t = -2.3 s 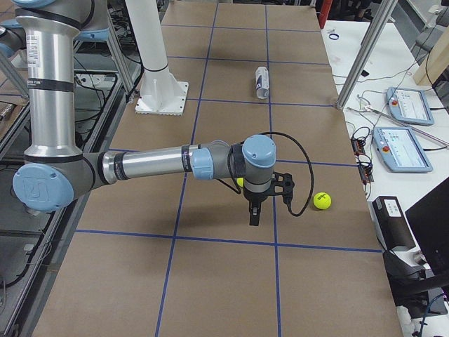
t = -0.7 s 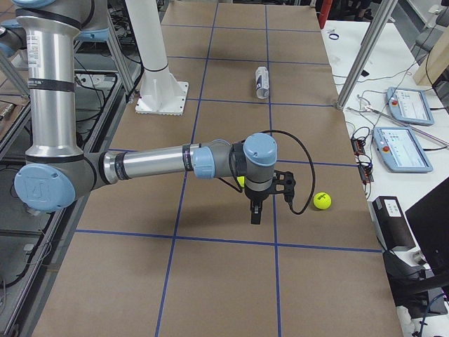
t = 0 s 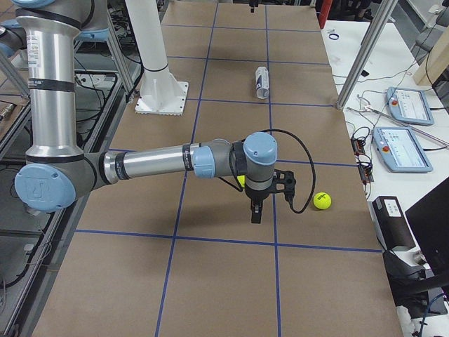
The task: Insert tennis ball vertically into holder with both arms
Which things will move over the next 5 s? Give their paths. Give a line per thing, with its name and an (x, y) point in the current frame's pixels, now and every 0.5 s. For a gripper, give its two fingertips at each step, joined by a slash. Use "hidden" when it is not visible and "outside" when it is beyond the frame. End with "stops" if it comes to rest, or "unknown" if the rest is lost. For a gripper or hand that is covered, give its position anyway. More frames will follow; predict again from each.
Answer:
robot's left gripper: (258, 14)/(253, 19) (264, 28)/(255, 32) (262, 44)/(250, 47) (266, 61)/(251, 63) (274, 70)/(259, 71) (275, 79)/(260, 80) (271, 83)/(256, 83) (268, 87)/(253, 87) (268, 89)/(253, 89) (270, 90)/(255, 91) (271, 91)/(256, 92)

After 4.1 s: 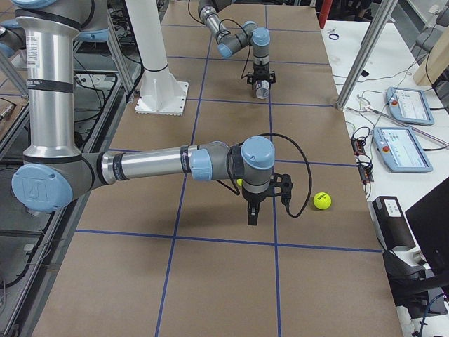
clear tennis ball can: (262, 82) (262, 82) (262, 82) (262, 82) (262, 82) (262, 82) (263, 83) (264, 81) (267, 77) stops
robot's left gripper: (269, 89)/(253, 90) (271, 90)/(256, 91) (271, 91)/(256, 92) (271, 92)/(256, 94) (270, 93)/(255, 94) (271, 94)/(256, 95) (271, 94)/(256, 96) (273, 90)/(260, 92) (279, 78)/(265, 83) (283, 64)/(271, 69) (279, 61)/(268, 65)
robot's right gripper: (254, 198)/(252, 221) (254, 198)/(252, 221) (254, 198)/(252, 222) (254, 198)/(252, 222) (254, 198)/(252, 222) (253, 198)/(252, 222) (253, 198)/(252, 222) (254, 198)/(252, 222) (254, 197)/(253, 221) (257, 193)/(257, 217) (259, 182)/(263, 205)

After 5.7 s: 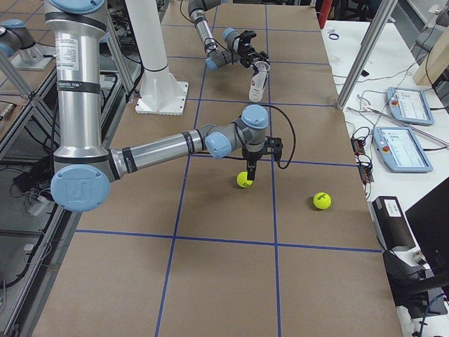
yellow tennis ball: (244, 180) (244, 180) (244, 180) (244, 180) (244, 180) (244, 178) (251, 159) (262, 126) (269, 93) (266, 78) (260, 68)
robot's left gripper: (269, 66)/(258, 70) (266, 69)/(255, 73) (266, 68)/(255, 73) (265, 69)/(254, 73) (265, 69)/(254, 73) (265, 69)/(253, 73) (265, 69)/(253, 73) (265, 69)/(253, 74) (264, 67)/(253, 71) (260, 69)/(248, 73) (258, 70)/(245, 74)
robot's right gripper: (252, 161)/(251, 179) (248, 158)/(247, 176) (245, 164)/(244, 180) (243, 169)/(242, 185) (244, 170)/(244, 186) (245, 173)/(245, 185) (249, 160)/(249, 171) (267, 118)/(265, 129) (273, 87)/(268, 97) (271, 61)/(266, 72) (265, 52)/(259, 62)

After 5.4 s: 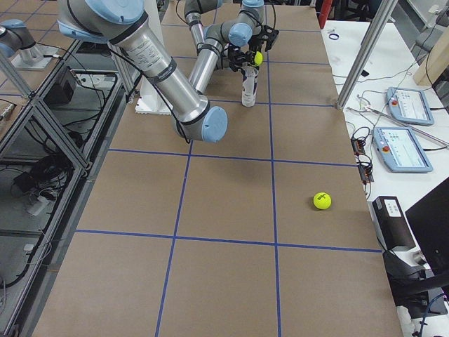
yellow tennis ball: (255, 58) (253, 60) (252, 62) (251, 63) (250, 80) (248, 99) (250, 98) (250, 97) hidden hidden hidden
robot's right gripper: (258, 55)/(253, 65) (254, 58)/(249, 67) (254, 60)/(248, 69) (253, 61)/(248, 70) (253, 62)/(248, 71) (255, 60)/(247, 73) (255, 65)/(247, 78) (267, 85)/(259, 98) (274, 107)/(269, 120) (281, 122)/(277, 136) (294, 153)/(292, 168)

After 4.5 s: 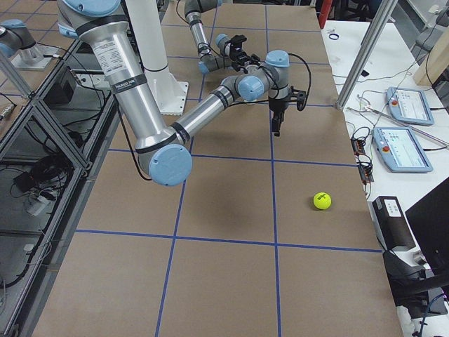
yellow tennis ball: (322, 201) (322, 201) (322, 201) (322, 201) (322, 201) (322, 201) (322, 186) (322, 167) (300, 131) (277, 94) (257, 64)
robot's right gripper: (280, 122)/(277, 136) (294, 152)/(292, 167) (310, 184)/(307, 199) (324, 191)/(315, 206) (325, 191)/(316, 206) (324, 194)/(315, 209) (323, 198)/(317, 208) (323, 167)/(317, 177) (285, 106)/(277, 115) (268, 68)/(259, 77) (257, 61)/(249, 70)

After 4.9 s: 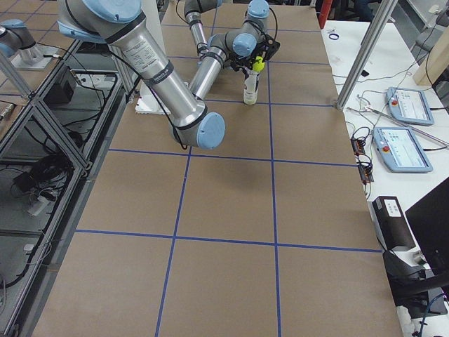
yellow tennis ball: (257, 64) (256, 66) (254, 68) (253, 75) (252, 83) (251, 88) stops
robot's left gripper: (259, 69)/(246, 74) (259, 69)/(246, 74) (259, 68)/(246, 74) (259, 68)/(246, 73) (259, 60)/(246, 65) (255, 41)/(242, 45) (263, 31)/(254, 37) (277, 31)/(271, 37) (281, 28)/(277, 34) (270, 20)/(269, 24) (268, 12)/(266, 18)
robot's right gripper: (259, 61)/(251, 70) (254, 59)/(247, 67) (255, 58)/(247, 67) (256, 56)/(245, 68) (262, 55)/(251, 67) (273, 78)/(263, 92) (278, 124)/(273, 140) (280, 162)/(279, 181) (283, 183)/(283, 204) (282, 188)/(284, 209) (279, 189)/(280, 211)

